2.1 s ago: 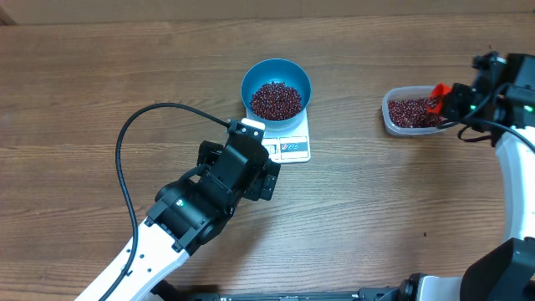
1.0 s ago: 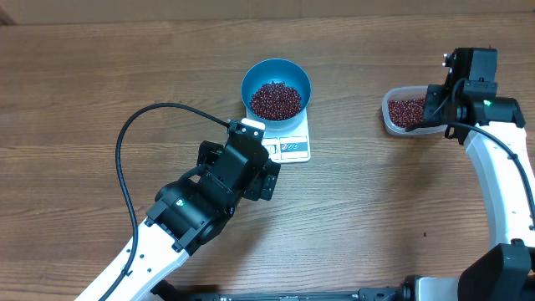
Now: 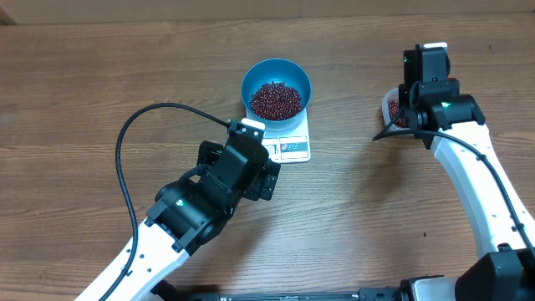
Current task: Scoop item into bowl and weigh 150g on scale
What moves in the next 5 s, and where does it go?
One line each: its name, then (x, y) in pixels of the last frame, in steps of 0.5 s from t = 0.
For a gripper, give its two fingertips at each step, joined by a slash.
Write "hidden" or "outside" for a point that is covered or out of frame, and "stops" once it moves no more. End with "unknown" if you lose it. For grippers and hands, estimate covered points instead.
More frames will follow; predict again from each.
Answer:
robot's right gripper: (432, 94)/(432, 94) (429, 91)/(429, 91) (420, 87)/(420, 87) (413, 88)/(413, 88) (411, 91)/(411, 91) (425, 105)/(425, 105) (433, 109)/(433, 109) (431, 110)/(431, 110) (427, 109)/(427, 112) (424, 112)/(425, 116) (423, 107)/(426, 121)

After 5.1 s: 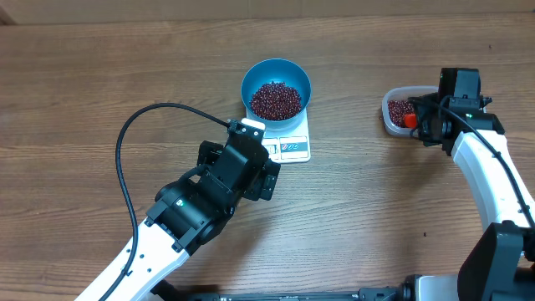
robot's right gripper: (423, 107)/(427, 122) (422, 101)/(428, 129) (422, 100)/(432, 134) (423, 108)/(438, 144) (442, 106)/(457, 144) (449, 97)/(469, 135) (454, 95)/(484, 130) (457, 94)/(500, 120) (439, 95)/(487, 111) (424, 109)/(472, 119) (418, 110)/(465, 118)

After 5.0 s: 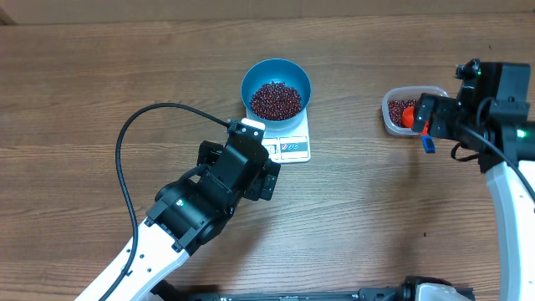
robot's left gripper: (223, 149)/(269, 163) (223, 149)/(269, 163) (223, 149)/(269, 163) (223, 149)/(269, 163) (223, 149)/(269, 163) (223, 149)/(269, 163) (223, 149)/(269, 163) (238, 140)/(284, 149) (249, 148)/(292, 149) (241, 155)/(284, 153) (245, 158)/(286, 155)
robot's right gripper: (418, 111)/(465, 118) (428, 105)/(478, 114) stops

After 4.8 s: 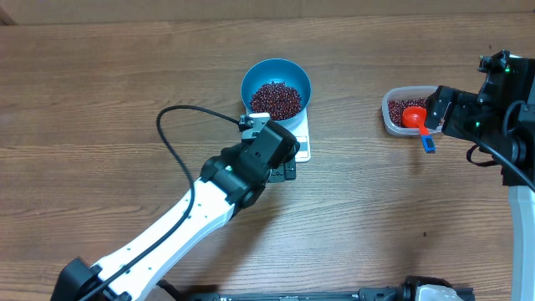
robot's left gripper: (243, 157)/(285, 155) (245, 159)/(286, 156) (245, 160)/(286, 158) (245, 160)/(286, 158) (245, 161)/(286, 158) (246, 159)/(287, 157) (246, 159)/(287, 157) (246, 159)/(287, 157) (249, 153)/(290, 151) (252, 145)/(293, 145) (252, 145)/(293, 145)

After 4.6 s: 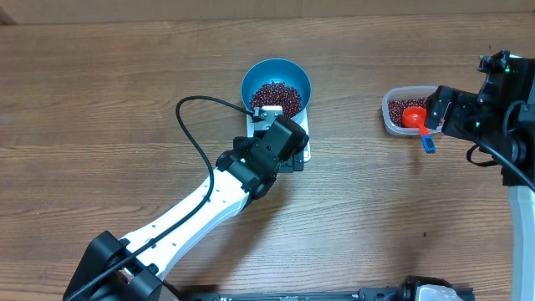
robot's left gripper: (252, 145)/(293, 145) (252, 145)/(293, 145) (252, 144)/(293, 145) (252, 144)/(293, 146) (254, 145)/(295, 147) (255, 151)/(296, 155) (252, 148)/(296, 152) (241, 142)/(286, 143) (215, 158)/(255, 156) (185, 167)/(222, 168) (168, 168)/(211, 176)

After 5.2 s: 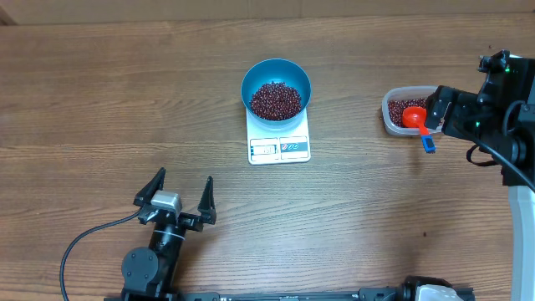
robot's left gripper: (165, 170)/(209, 178) (145, 175)/(190, 177) (134, 177)/(179, 175) (133, 178)/(179, 175) (142, 176)/(187, 176) stops
robot's right gripper: (431, 104)/(482, 115) (431, 104)/(482, 115) (431, 104)/(482, 115) (431, 104)/(482, 115) (431, 104)/(482, 115) (431, 104)/(482, 115) (431, 104)/(482, 115) (431, 104)/(482, 115) (431, 104)/(482, 115) (437, 99)/(489, 110) (443, 82)/(497, 95)

